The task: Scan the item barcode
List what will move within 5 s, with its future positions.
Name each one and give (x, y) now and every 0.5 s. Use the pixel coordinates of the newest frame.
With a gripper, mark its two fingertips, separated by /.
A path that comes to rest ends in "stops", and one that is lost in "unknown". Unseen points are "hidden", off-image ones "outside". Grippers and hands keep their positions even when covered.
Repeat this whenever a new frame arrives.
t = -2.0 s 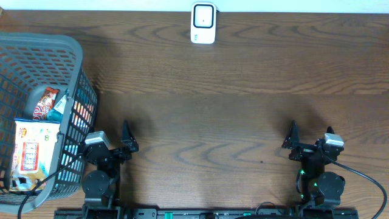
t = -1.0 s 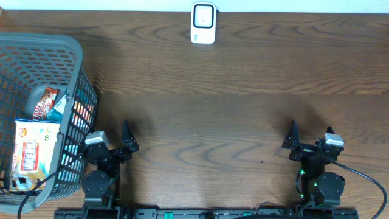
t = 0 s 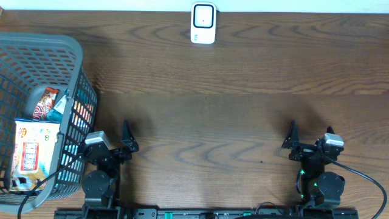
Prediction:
yellow and white snack bag: (35, 155) (35, 155) (35, 155) (35, 155) (35, 155) (35, 155) (35, 155) (35, 155) (35, 155) (35, 155) (36, 145)
robot's left gripper: (94, 124)/(125, 120) (94, 124)/(125, 120) (109, 120)/(139, 123) (115, 111)/(145, 124) (130, 82)/(157, 102) (130, 51)/(157, 67) (95, 32)/(127, 40) (83, 32)/(115, 38) (27, 127)/(25, 96) (30, 167)/(10, 140) (47, 165)/(28, 153)

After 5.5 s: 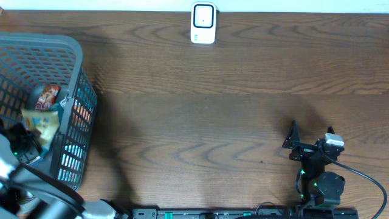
yellow and white snack bag: (36, 135) (72, 72) (170, 93) (196, 112) (192, 116) stops
robot's left gripper: (33, 140)/(32, 139) (13, 58)/(13, 57) (187, 85)/(189, 85) (188, 100)/(191, 100) (176, 104)/(202, 101) (179, 66)/(209, 62) (59, 50)/(88, 25) (28, 148)/(18, 113) (59, 162)/(40, 140) (76, 163)/(57, 144) (66, 161)/(56, 135)

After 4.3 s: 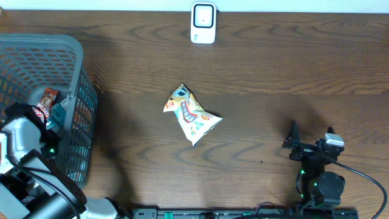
light teal packet: (70, 157) (70, 157) (70, 157) hidden hidden hidden hidden (70, 161) (77, 155) (116, 122) (155, 89)
robot's left gripper: (75, 162)/(56, 144) (73, 163)/(58, 140) (59, 161)/(57, 133) (59, 165)/(57, 135) (73, 175)/(59, 150) (76, 178)/(60, 155) (70, 178)/(54, 156) (55, 176)/(44, 151) (49, 165)/(47, 154) (24, 126)/(23, 117) (87, 66)/(90, 59)

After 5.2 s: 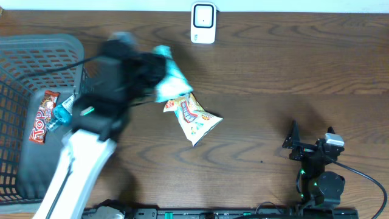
light teal packet: (171, 75) (203, 100) (205, 102) (231, 91) (231, 89) stops
small orange tissue pack: (86, 115) (86, 115) (86, 115) (86, 115) (86, 115) (86, 115) (86, 115) (85, 116) (84, 121) (82, 123) (82, 123)
robot's left gripper: (163, 59)/(168, 54) (195, 92)/(201, 89) (194, 98)/(200, 95) (229, 98)/(239, 96) (182, 70)/(210, 63) (44, 80)/(56, 47) (62, 116)/(58, 87) (74, 113)/(67, 88) (81, 116)/(72, 94) (77, 119)/(73, 101) (59, 109)/(59, 93)

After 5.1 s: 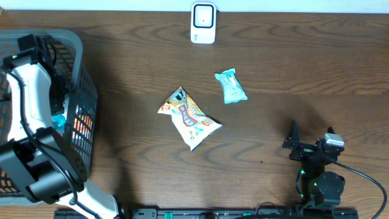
small orange tissue pack: (82, 123) (82, 123) hidden hidden hidden (136, 78) (198, 102) hidden (222, 105) stops
robot's left gripper: (55, 108)/(55, 91) (63, 132)/(69, 108) (81, 135)/(86, 108) (83, 126)/(85, 120) (49, 92)/(49, 86) (172, 70)/(176, 67) (207, 98)/(214, 94) (222, 107)/(230, 104) (200, 75)/(229, 70) (45, 72)/(57, 39) (52, 103)/(44, 72)

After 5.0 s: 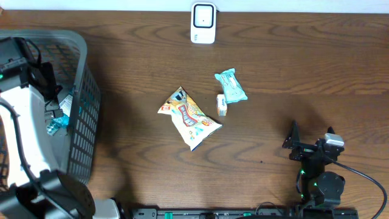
small orange tissue pack: (222, 105) (222, 105) (222, 105) (222, 105) (222, 105) (222, 105) (222, 105) (222, 105) hidden (208, 106) (210, 105)
blue mouthwash bottle: (63, 111) (63, 111) (63, 111) (63, 111) (46, 104) (47, 94) (125, 81) (205, 91) (237, 108) (239, 122) (236, 131)
robot's left gripper: (52, 103)/(44, 72) (71, 119)/(52, 98) (75, 120)/(56, 103) (67, 121)/(59, 109) (33, 115)/(22, 98) (17, 107)/outside (110, 78)/(108, 56) (204, 88)/(213, 72) (237, 95)/(254, 88) (231, 110)/(248, 108) (230, 123)/(251, 122)

